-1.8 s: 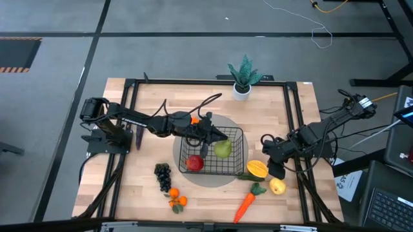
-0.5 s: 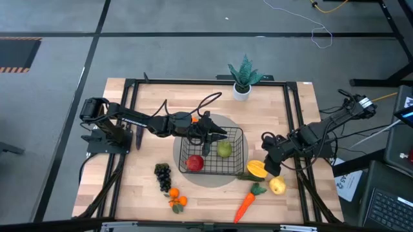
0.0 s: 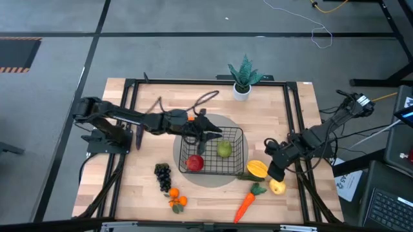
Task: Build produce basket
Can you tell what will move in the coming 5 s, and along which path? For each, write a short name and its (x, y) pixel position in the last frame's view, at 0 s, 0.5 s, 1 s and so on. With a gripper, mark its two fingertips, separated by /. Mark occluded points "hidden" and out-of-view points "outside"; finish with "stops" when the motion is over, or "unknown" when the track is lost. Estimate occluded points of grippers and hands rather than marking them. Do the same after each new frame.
yellow starfruit: (257, 169) (257, 169) (257, 169) (257, 169) (257, 169) (257, 169) (257, 169) (257, 168) (257, 168) (261, 153) (258, 134)
robot's left gripper: (223, 132)/(223, 135) (206, 138)/(206, 142) (204, 130)/(205, 134) (204, 127)/(205, 131) (204, 126)/(205, 129) (204, 126)/(204, 129) (203, 126)/(204, 130) stops
robot's right gripper: (269, 170)/(271, 167) (260, 181)/(260, 177) (270, 174)/(272, 170) (275, 172)/(277, 168) (278, 210)/(276, 205) (261, 186)/(261, 181) (258, 172)/(260, 168) (259, 171)/(261, 166) (260, 170)/(261, 168) (271, 156)/(271, 156) (260, 137)/(260, 137)

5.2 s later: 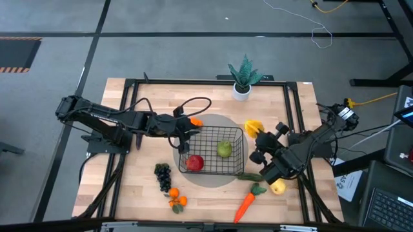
yellow starfruit: (254, 128) (247, 125) (232, 127) (224, 133) (217, 138) (211, 142) (210, 143) (210, 145) (206, 146) stops
robot's left gripper: (199, 128)/(200, 131) (193, 126)/(194, 129) (177, 114)/(178, 118) stops
robot's right gripper: (257, 132)/(257, 131) (250, 129)/(250, 129) (236, 130)/(236, 130) (226, 135)/(228, 132) (221, 138)/(222, 132) (216, 149)/(216, 142) (214, 145)/(214, 138) (216, 137)/(221, 127) (216, 134)/(220, 124) (242, 142)/(246, 133) (264, 160)/(268, 150)

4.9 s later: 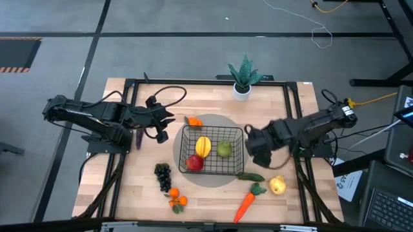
green cucumber: (250, 177) (250, 177) (250, 177) (250, 177) (250, 177) (250, 177) (250, 178) (237, 177) (227, 157) (223, 161) (220, 166)
robot's right gripper: (262, 153)/(266, 143) (260, 180)/(263, 169) (257, 186)/(259, 176) (257, 181)/(259, 172) (255, 181)/(257, 172) (255, 177)/(256, 174) (259, 181)/(259, 180) (244, 174)/(244, 173) (233, 156)/(233, 155) (227, 169)/(228, 168) (224, 173)/(224, 172)

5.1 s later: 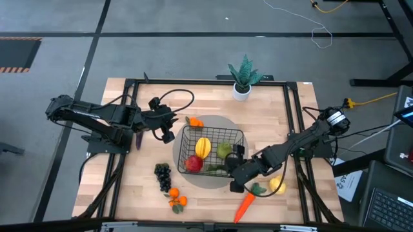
green cucumber: (219, 168) (227, 151) (225, 142) stops
robot's left gripper: (178, 115)/(179, 118) (178, 115)/(179, 118) (178, 115)/(179, 118) (178, 115)/(179, 118) (178, 115)/(179, 118) (178, 115)/(179, 118) (178, 115)/(179, 118) (178, 116)/(179, 119) (177, 106)/(179, 109) (178, 100)/(179, 102) (187, 117)/(187, 119)
robot's right gripper: (224, 169)/(224, 168) (234, 152)/(234, 151) (233, 141)/(234, 140) (228, 142)/(228, 141) (228, 142)/(229, 136) (230, 139)/(230, 133) (230, 135)/(230, 129) (238, 135)/(238, 128) (267, 116)/(270, 109) (263, 127)/(267, 123) (258, 139)/(261, 135)

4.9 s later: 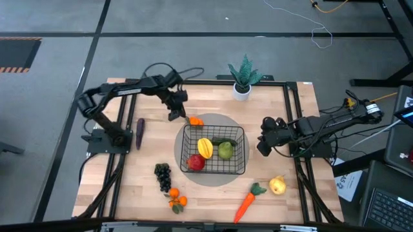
tangerine cluster with leaves: (195, 122) (195, 122) (195, 122) (195, 118) (196, 110) (212, 112) (219, 124) (225, 133) (223, 133) (217, 140) (216, 141)
robot's left gripper: (186, 115)/(186, 117) (189, 118)/(189, 120) (189, 120)/(189, 123) (188, 119)/(188, 119) (193, 110)/(193, 110) (209, 111)/(209, 111) (216, 125)/(216, 125) (222, 132)/(222, 132) (220, 131)/(220, 131) (220, 128)/(220, 130) (213, 128)/(213, 133)

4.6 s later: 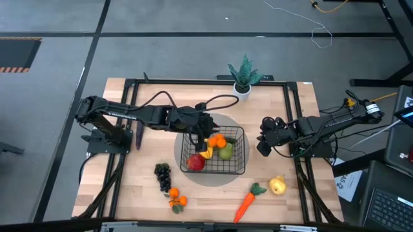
purple eggplant: (140, 133) (140, 133) (140, 133) (140, 133) (140, 133) (142, 135) (145, 136) (146, 137) (147, 137) (152, 136) (156, 135)
robot's left gripper: (219, 127)/(220, 130) (208, 129)/(208, 134) (160, 131)/(160, 135) (144, 114)/(146, 117) (139, 119)/(142, 120) (132, 123)/(135, 124) (149, 124)/(152, 126) (145, 132)/(148, 134) (142, 141)/(145, 143) (159, 135)/(162, 136) (165, 130)/(168, 132)

